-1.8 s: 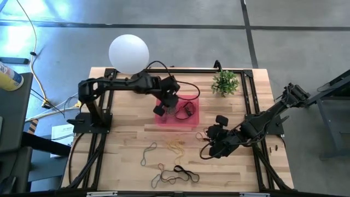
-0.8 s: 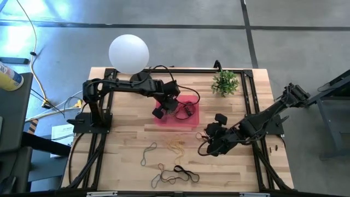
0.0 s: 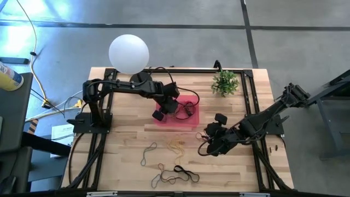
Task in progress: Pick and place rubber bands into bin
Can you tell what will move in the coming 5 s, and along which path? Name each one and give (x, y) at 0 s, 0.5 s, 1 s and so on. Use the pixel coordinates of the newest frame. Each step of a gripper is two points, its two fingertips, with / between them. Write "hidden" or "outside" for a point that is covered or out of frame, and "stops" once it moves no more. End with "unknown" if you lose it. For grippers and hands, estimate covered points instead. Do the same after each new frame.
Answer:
black rubber band: (186, 173) (186, 173) (186, 173) (186, 173) (186, 173) (186, 173) (186, 173) (186, 173) (186, 173) (186, 172) (187, 148)
robot's left gripper: (173, 110)/(171, 113) (168, 117)/(165, 121) (157, 140)/(152, 143) (148, 148)/(144, 152) (146, 150)/(143, 154) (146, 149)/(144, 153) (147, 146)/(145, 150) stops
robot's right gripper: (202, 136)/(204, 131) (206, 140)/(207, 135) (203, 145)/(204, 139) (200, 167)/(199, 161) (194, 177)/(194, 171) (194, 176)/(194, 171) (197, 176)/(197, 170) (196, 179)/(196, 174) (195, 177)/(195, 174) (195, 172)/(195, 172) (191, 155)/(191, 155)

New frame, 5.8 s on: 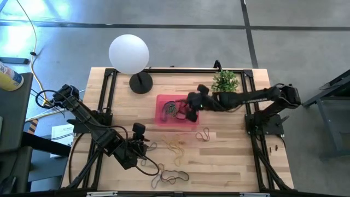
robot's left gripper: (149, 141)/(148, 146) (150, 139)/(149, 144) (150, 139)/(149, 144) (150, 139)/(149, 144) (147, 146)/(145, 151) (154, 147)/(150, 150) (153, 142)/(151, 145) (156, 142)/(154, 145) (153, 145)/(152, 146) (152, 145)/(152, 145) (155, 143)/(155, 143)
robot's right gripper: (186, 102)/(186, 102) (188, 99)/(188, 99) (189, 107)/(190, 106) (188, 107)/(190, 102) (189, 113)/(191, 106) (195, 136)/(197, 130) (199, 141)/(200, 136) stops

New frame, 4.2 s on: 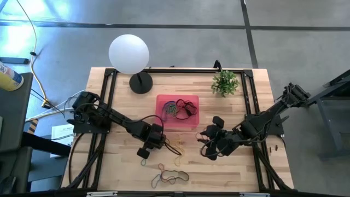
teal rubber band: (148, 153) (149, 152) (150, 151) hidden hidden (170, 108) (170, 108) hidden hidden hidden hidden
robot's left gripper: (152, 146)/(152, 146) (153, 144)/(153, 144) (158, 142)/(158, 142) (165, 136)/(165, 136) (170, 121)/(170, 121) (172, 99)/(172, 99) (168, 94)/(168, 94) (165, 102)/(165, 102) (167, 103)/(165, 108) (173, 121)/(170, 126) (155, 154)/(151, 158)
robot's right gripper: (198, 140)/(200, 134) (198, 140)/(199, 135) (198, 140)/(200, 135) (198, 140)/(200, 135) (198, 140)/(200, 135) (198, 140)/(200, 134) (198, 139)/(200, 133) (198, 136)/(200, 131) (199, 136)/(201, 131) (204, 145)/(205, 140) (200, 150)/(201, 145)

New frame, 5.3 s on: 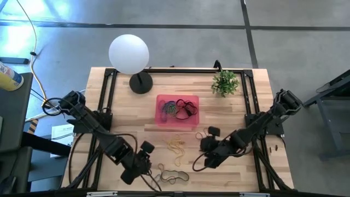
red rubber band: (203, 135) (203, 135) (203, 135) (203, 135) (203, 135) (202, 134) hidden (189, 108) (188, 109) stops
robot's left gripper: (150, 164)/(147, 169) (154, 160)/(153, 166) (152, 155)/(151, 160) (150, 154)/(150, 159) (151, 153)/(150, 158) (151, 153)/(150, 158) (151, 152)/(150, 157) (150, 151)/(150, 156) (151, 150)/(150, 155) (153, 149)/(152, 154) (168, 145)/(166, 149)
robot's right gripper: (200, 149)/(201, 144) (209, 147)/(209, 142) (205, 143)/(205, 138) (205, 144)/(205, 140) (206, 138)/(206, 138) (200, 133)/(200, 133) (187, 119)/(187, 119) (187, 101)/(187, 101) (191, 111)/(191, 110) (185, 120)/(186, 113) (190, 142)/(190, 134)

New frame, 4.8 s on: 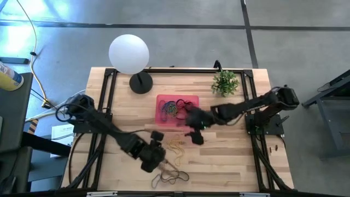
yellow rubber band: (174, 144) (174, 144) (174, 144) (174, 144) (174, 144) hidden hidden hidden hidden (171, 111) (171, 111)
robot's left gripper: (163, 149)/(162, 154) (172, 140)/(171, 144) (176, 141)/(175, 145) (176, 139)/(175, 143) (175, 140)/(175, 140) (180, 140)/(180, 140) (186, 125)/(186, 125) (188, 117)/(188, 117) (176, 139)/(176, 139) (179, 151)/(179, 151) (181, 153)/(181, 153)
robot's right gripper: (185, 135)/(185, 126) (197, 149)/(198, 141) (204, 152)/(206, 146) (204, 153)/(206, 147) (204, 153)/(206, 148) (204, 152)/(206, 146) (204, 149)/(205, 144) (204, 149)/(205, 143) (203, 146)/(205, 141) (203, 147)/(205, 142) (202, 149)/(204, 144)

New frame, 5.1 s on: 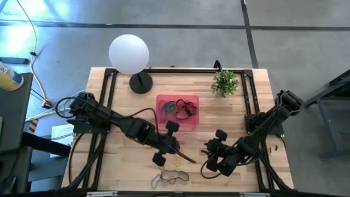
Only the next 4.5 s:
robot's left gripper: (179, 147)/(179, 147) (164, 144)/(164, 144) (164, 142)/(162, 147) (169, 153)/(164, 157) (166, 155)/(163, 157) (166, 153)/(164, 155) (164, 153)/(162, 155) (163, 154)/(163, 154) (173, 154)/(173, 154) (179, 132)/(179, 132)

